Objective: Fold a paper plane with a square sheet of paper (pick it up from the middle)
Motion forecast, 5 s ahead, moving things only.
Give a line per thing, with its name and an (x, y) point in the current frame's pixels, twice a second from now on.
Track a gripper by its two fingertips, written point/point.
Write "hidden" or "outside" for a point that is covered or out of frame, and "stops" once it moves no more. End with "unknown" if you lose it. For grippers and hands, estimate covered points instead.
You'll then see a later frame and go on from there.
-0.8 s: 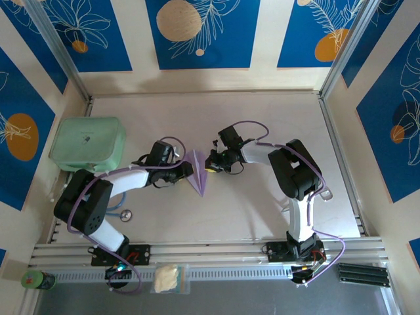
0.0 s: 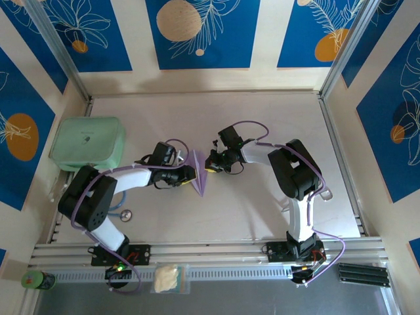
purple paper plane: (197, 171) (198, 171) (197, 172) (197, 173) (195, 172) (190, 172) (190, 174) (192, 176) (192, 165) (194, 137) (198, 134)
robot's left gripper: (192, 179)/(196, 177) (197, 180)/(202, 178) (197, 181)/(203, 179) (197, 180)/(201, 178) (196, 180)/(196, 179) (186, 176)/(188, 176) (187, 181)/(190, 182) (189, 183)/(192, 184) (191, 173)/(191, 173) (194, 145)/(194, 145) (196, 144)/(198, 144)
robot's right gripper: (206, 169)/(206, 169) (204, 168)/(204, 168) (202, 169)/(202, 169) (202, 170)/(203, 170) (207, 158)/(217, 161) (222, 157)/(233, 161) (224, 156)/(234, 161) (223, 156)/(234, 160) (226, 154)/(240, 160) (233, 146)/(251, 153) (232, 146)/(251, 153)

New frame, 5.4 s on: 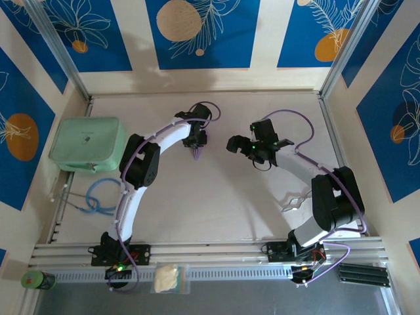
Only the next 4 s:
robot's left gripper: (195, 145)/(199, 145) (194, 145)/(201, 145) (192, 144)/(202, 144) (192, 140)/(203, 139) (173, 128)/(192, 126) (116, 158)/(141, 153) (113, 157)/(138, 155) (125, 155)/(147, 156) (125, 148)/(147, 149)
robot's right gripper: (232, 147)/(251, 154) (231, 148)/(250, 155) (231, 149)/(250, 156) (231, 149)/(250, 156) (237, 132)/(257, 138) (260, 143)/(284, 145) (267, 143)/(290, 143) (266, 149)/(287, 148) (266, 147)/(287, 146)

